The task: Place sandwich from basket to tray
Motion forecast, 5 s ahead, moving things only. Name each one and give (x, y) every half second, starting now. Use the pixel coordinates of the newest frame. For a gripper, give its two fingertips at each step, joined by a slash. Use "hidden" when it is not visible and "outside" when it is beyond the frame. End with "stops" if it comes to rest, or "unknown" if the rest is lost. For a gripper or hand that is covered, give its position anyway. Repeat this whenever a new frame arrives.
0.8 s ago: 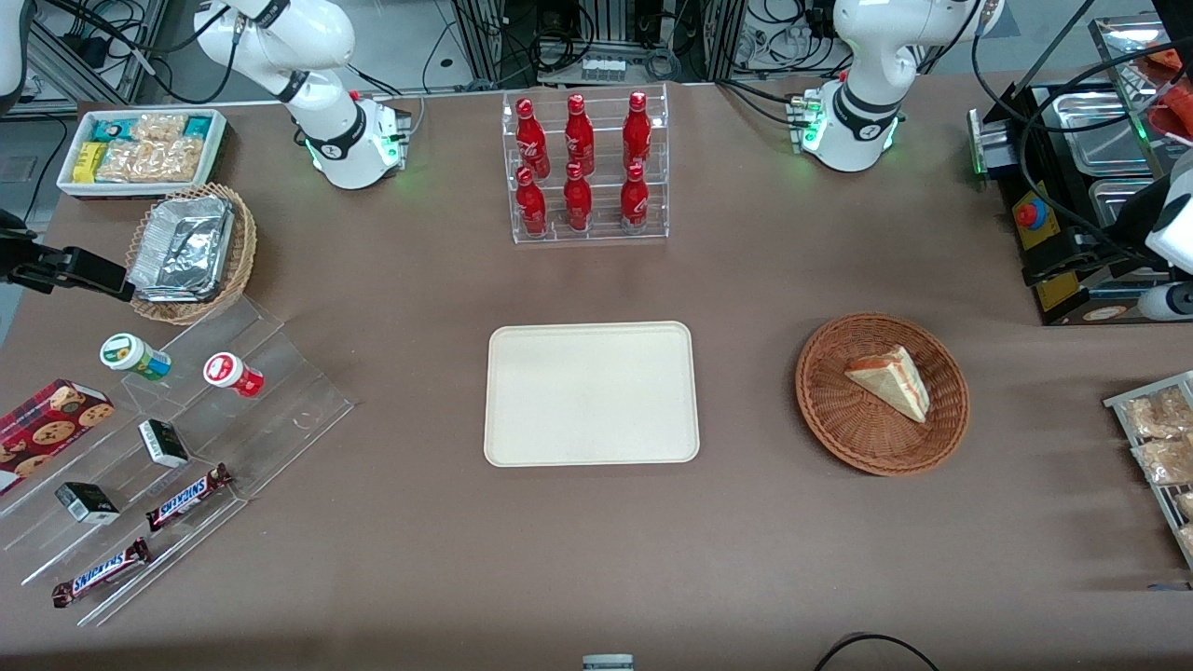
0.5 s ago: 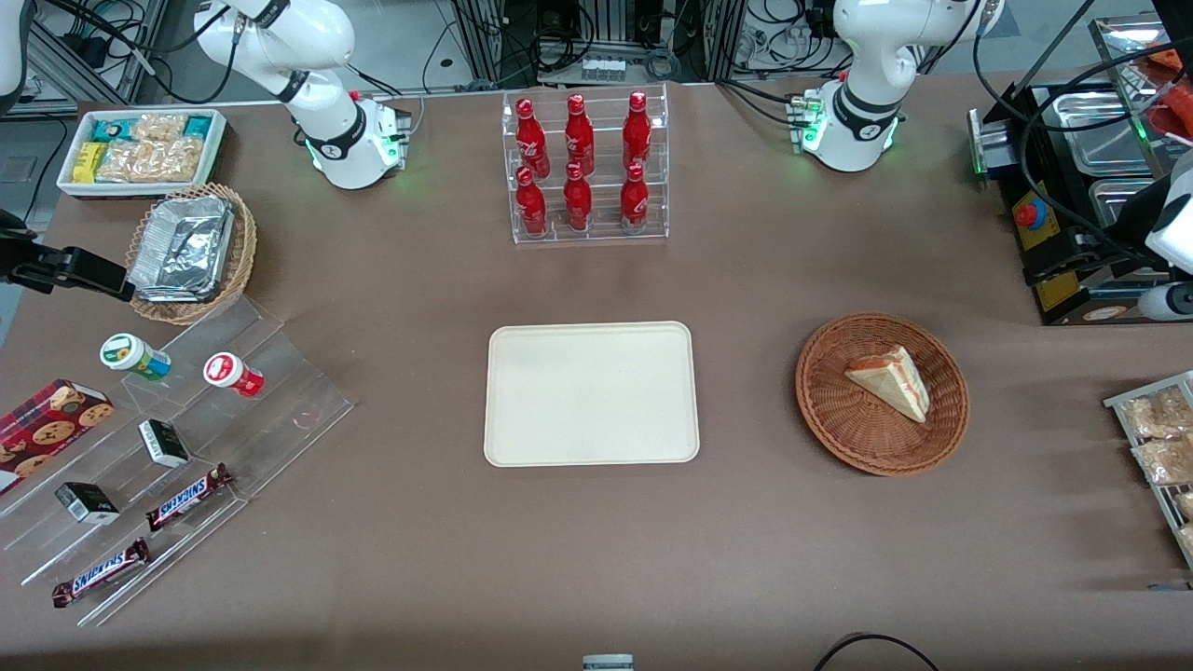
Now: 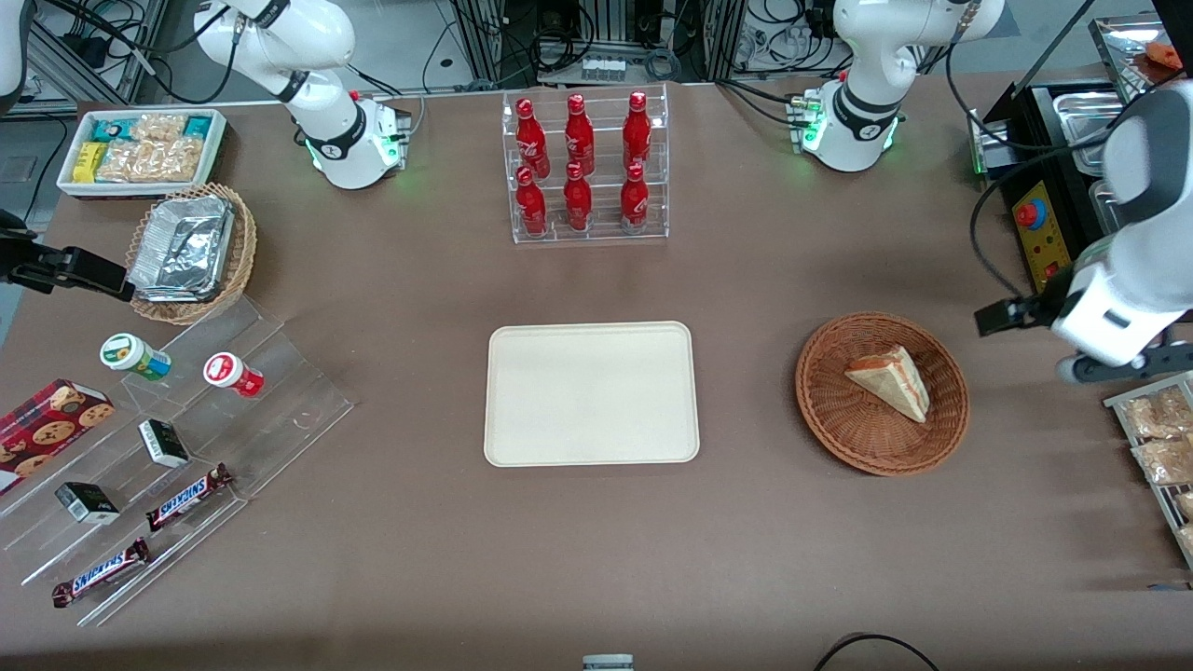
triangular sandwich: (891, 382) (891, 382) (891, 382) (891, 382) (891, 382) (889, 383) (868, 372) (757, 370) (641, 377) (596, 380) (592, 378)
gripper: (984, 329)/(1052, 318) (940, 379)/(982, 345) (901, 384)/(928, 345) (885, 382)/(912, 343) (882, 384)/(906, 348) (890, 376)/(898, 363) (898, 358)/(908, 345) (732, 336)/(748, 328) (623, 345)/(638, 341) (590, 355)/(605, 353) (583, 356)/(600, 355)

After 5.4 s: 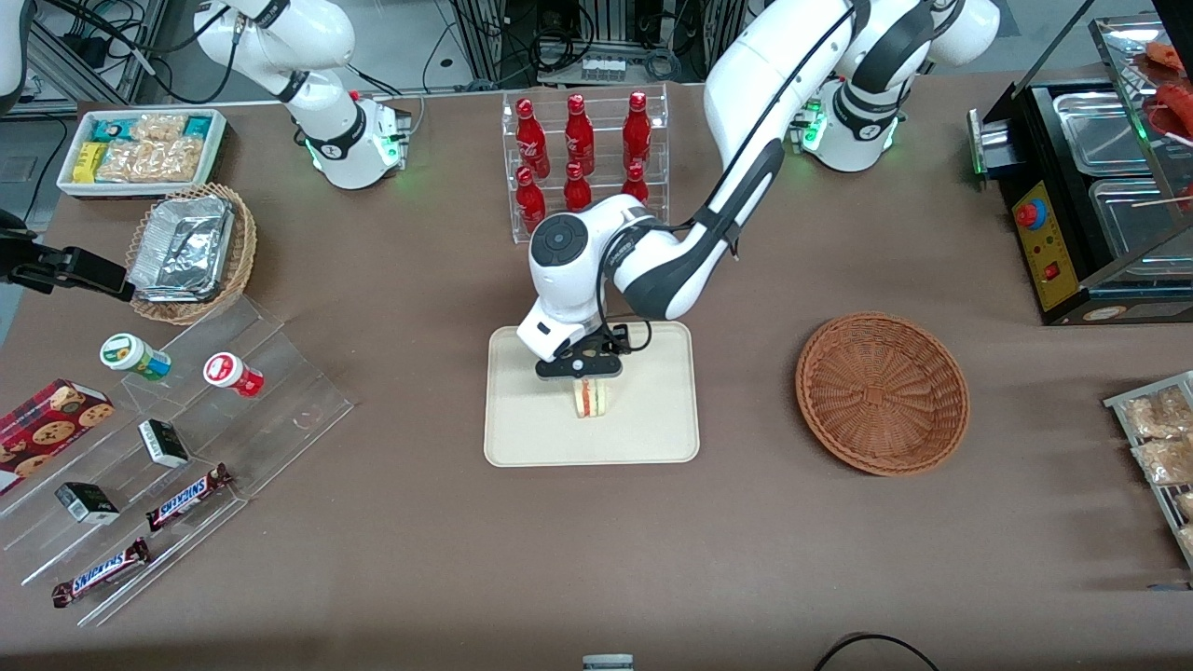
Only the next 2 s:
gripper: (565, 364)/(612, 361) (634, 363)/(692, 346) (780, 334)/(849, 314) (951, 277)/(1032, 265) (1020, 225)/(1103, 221)

